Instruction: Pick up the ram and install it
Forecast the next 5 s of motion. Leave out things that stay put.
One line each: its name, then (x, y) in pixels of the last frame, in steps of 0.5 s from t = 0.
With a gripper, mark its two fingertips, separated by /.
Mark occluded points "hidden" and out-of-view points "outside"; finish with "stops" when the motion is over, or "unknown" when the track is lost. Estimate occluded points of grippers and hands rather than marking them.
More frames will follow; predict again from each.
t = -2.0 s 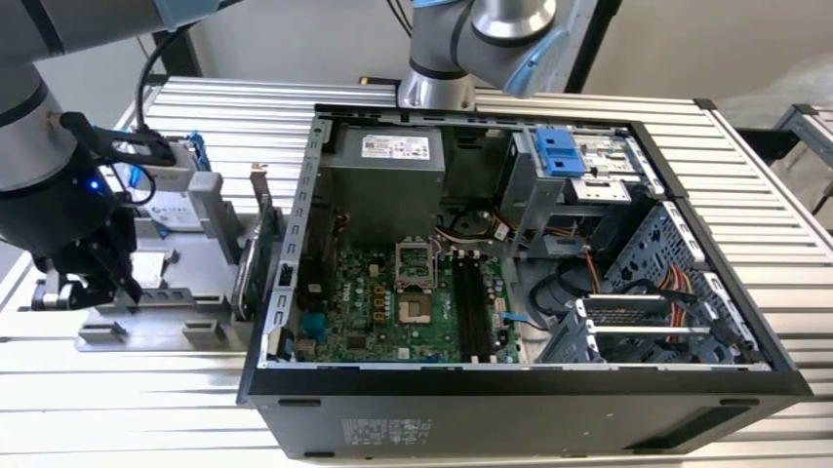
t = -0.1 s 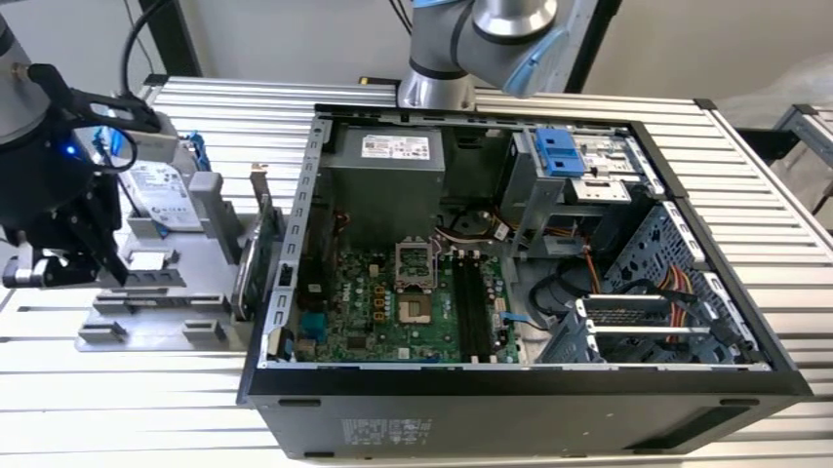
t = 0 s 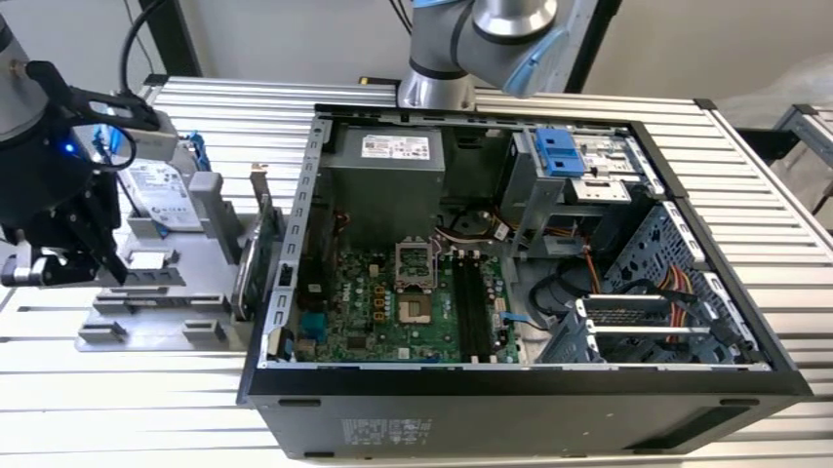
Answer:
RAM stick: (103, 278) (100, 273) (95, 265) (91, 260) (87, 254) (82, 248) (78, 243) (74, 237) (70, 232) (66, 229) (61, 224)
gripper: (115, 280)/(115, 280) (111, 275)/(111, 275) (106, 269)/(106, 269) (101, 263)/(101, 263) (96, 257)/(96, 257) (92, 251)/(92, 251) (87, 245)/(87, 245) (83, 240)/(83, 240) (80, 235)/(80, 235) (76, 231)/(76, 231) (72, 225)/(72, 225)

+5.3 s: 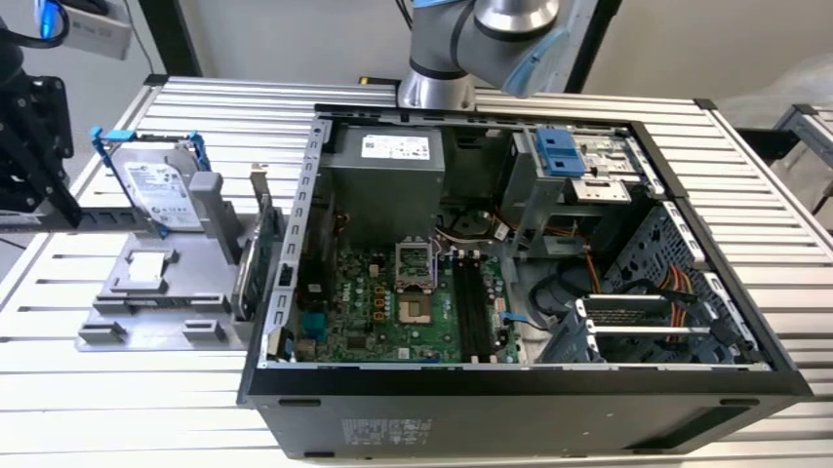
RAM stick: (57, 220) (52, 214) (47, 208) (42, 202) (37, 196) (32, 190) (26, 184) (20, 177) (14, 170) (8, 162) (5, 153)
gripper: (69, 222)/(69, 222) (65, 216)/(65, 216) (60, 209)/(60, 209) (56, 204)/(56, 204) (51, 198)/(51, 198) (47, 192)/(47, 193) (42, 187)/(42, 187) (37, 180)/(37, 180) (31, 172)/(31, 172) (25, 164)/(25, 164) (19, 157)/(19, 157)

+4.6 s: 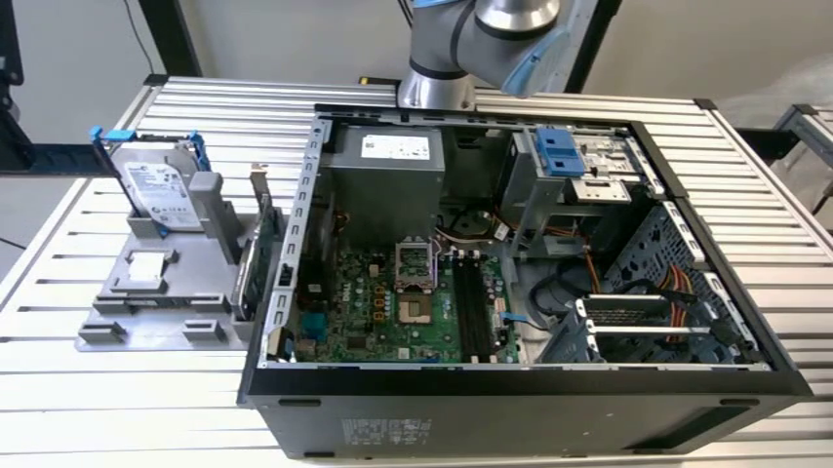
RAM stick: (6, 160) (5, 151) (3, 143) (2, 135) (0, 126) (0, 118) (0, 109) (0, 100) (0, 90) (0, 81) (0, 70)
gripper: (24, 163)/(24, 163) (18, 155)/(18, 155) (12, 148)/(12, 148) (5, 139)/(5, 139) outside outside outside outside outside outside outside

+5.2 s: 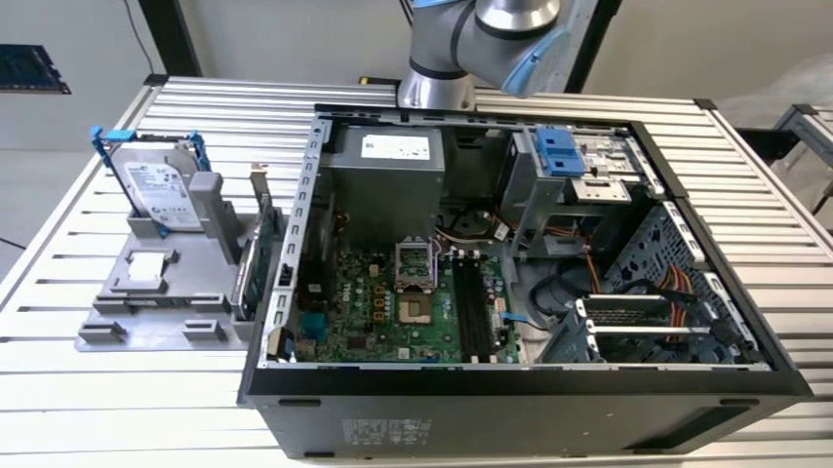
RAM stick: (0, 66) (0, 55) (0, 43) (0, 32) (0, 20) (0, 9) (0, 0) (0, 0) (0, 0) (0, 4) (6, 11)

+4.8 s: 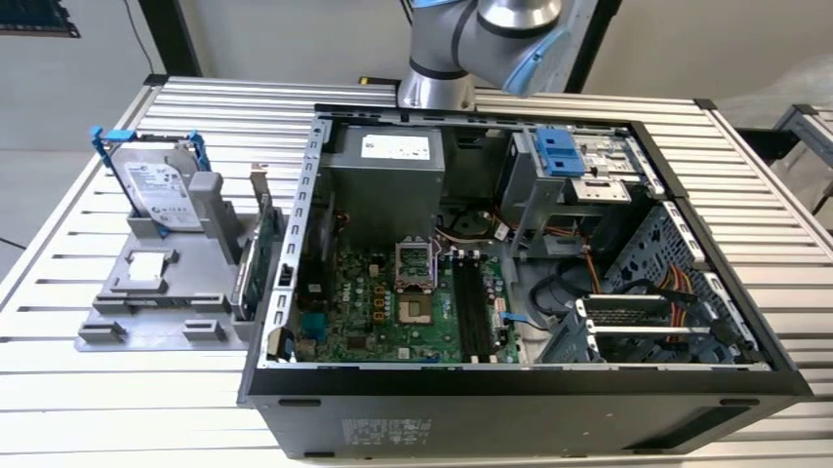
RAM stick: (0, 8) (14, 17) (40, 25) (85, 33) (131, 41) (176, 49) (213, 57) (255, 65) (299, 73) (336, 79) (371, 86)
gripper: outside outside (44, 26)/(44, 26) (94, 35)/(94, 35) (141, 44)/(141, 44) (185, 52)/(185, 52) (227, 60)/(227, 60) (267, 68)/(267, 68) (305, 75)/(305, 75) (341, 82)/(341, 82) (375, 88)/(375, 88)

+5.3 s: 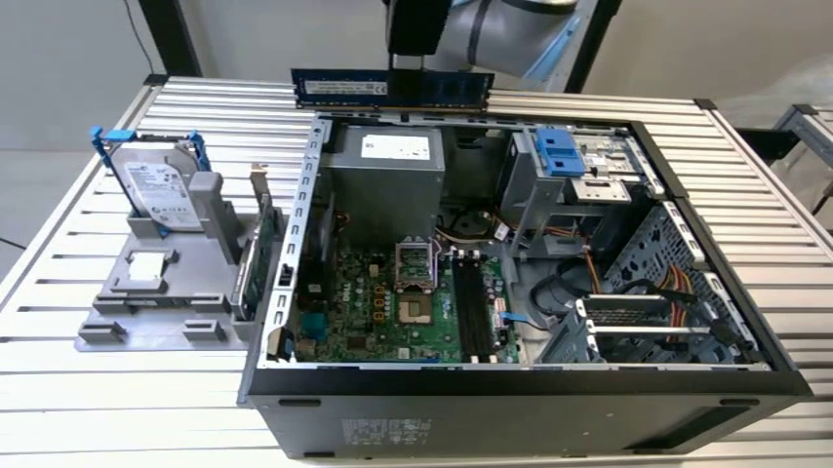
RAM stick: (392, 90) (426, 95) (456, 100) (476, 107) (494, 112) (510, 117) (525, 120) (530, 121) stops
gripper: (394, 91)/(394, 91) (426, 97)/(426, 97) (458, 102)/(458, 102) (482, 108)/(482, 108) (494, 113)/(494, 113) (513, 119)/(513, 119) (531, 123)/(531, 123) (536, 124)/(536, 124) stops

